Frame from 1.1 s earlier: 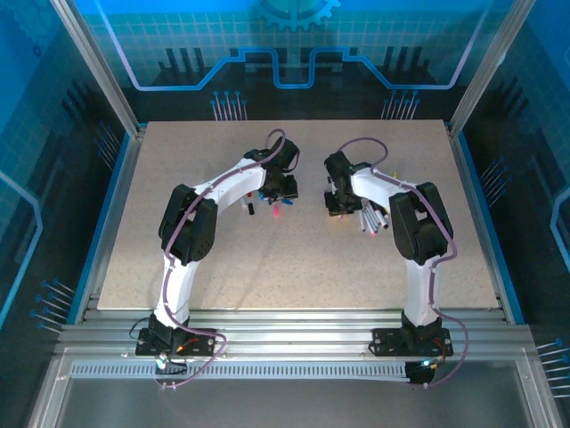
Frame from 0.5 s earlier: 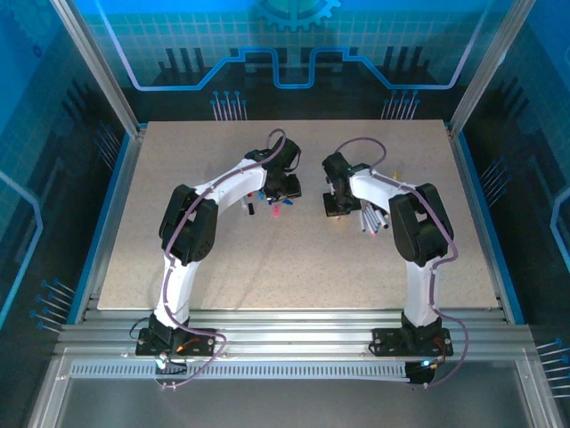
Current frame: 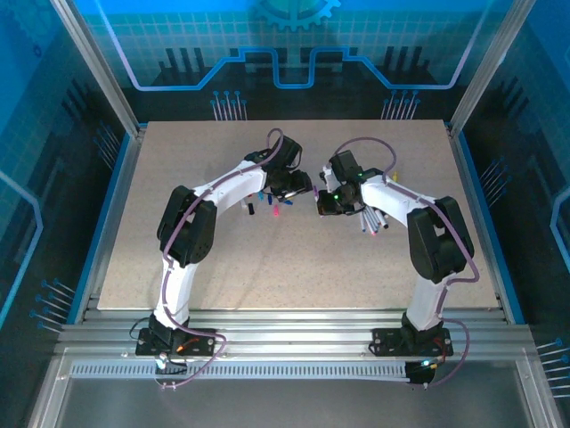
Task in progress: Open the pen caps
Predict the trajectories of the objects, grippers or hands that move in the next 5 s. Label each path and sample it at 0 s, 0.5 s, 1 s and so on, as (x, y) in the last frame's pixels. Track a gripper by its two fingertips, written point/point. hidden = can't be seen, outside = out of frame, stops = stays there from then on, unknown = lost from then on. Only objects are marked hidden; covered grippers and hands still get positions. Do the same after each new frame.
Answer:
white marker pen body: (318, 205) (314, 207) (311, 209) (312, 208) (312, 211) (312, 210) (311, 209) (311, 208) (332, 250) hidden hidden
robot's left gripper: (292, 195)/(306, 190) (296, 194)/(310, 189) (302, 193)/(312, 188) (307, 192)/(310, 191) (307, 197)/(309, 196) (308, 194)/(311, 193) (307, 195)/(313, 192) (308, 193)/(311, 192) (287, 152)/(289, 151) (260, 202)/(263, 201) (253, 216)/(257, 215)
robot's right gripper: (320, 211)/(321, 211) (316, 210)/(316, 210) (313, 212)/(313, 212) (313, 211)/(313, 211) (309, 213)/(316, 213) (310, 214)/(314, 214) (312, 212)/(313, 212) (311, 212)/(311, 212) (332, 260)/(333, 260) (344, 219)/(345, 219) (347, 221)/(348, 221)

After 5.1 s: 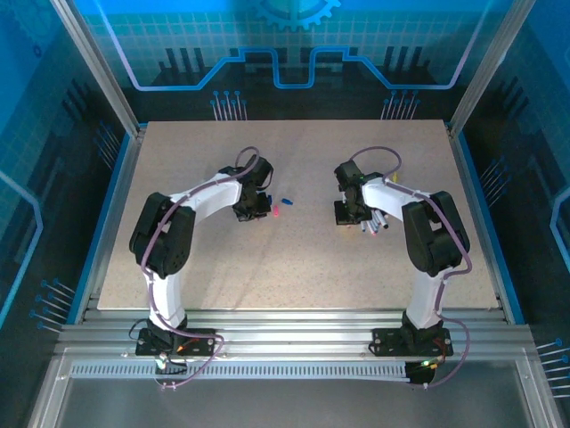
robot's left gripper: (256, 216)/(259, 215) (262, 217)/(269, 216) (262, 214)/(271, 212) (252, 187)/(263, 184) (222, 194)/(253, 188) (212, 197)/(243, 191) (183, 206)/(218, 203) (175, 212)/(206, 209) (172, 200)/(203, 196) (177, 199)/(207, 196) (177, 200)/(207, 197)
robot's right gripper: (347, 221)/(348, 221) (350, 223)/(356, 223) (350, 216)/(358, 216) (345, 199)/(363, 199) (331, 205)/(362, 200) (327, 207)/(357, 199) (327, 211)/(358, 200) (343, 202)/(374, 194) (375, 195)/(409, 193) (374, 204)/(405, 202) (374, 201)/(405, 200)

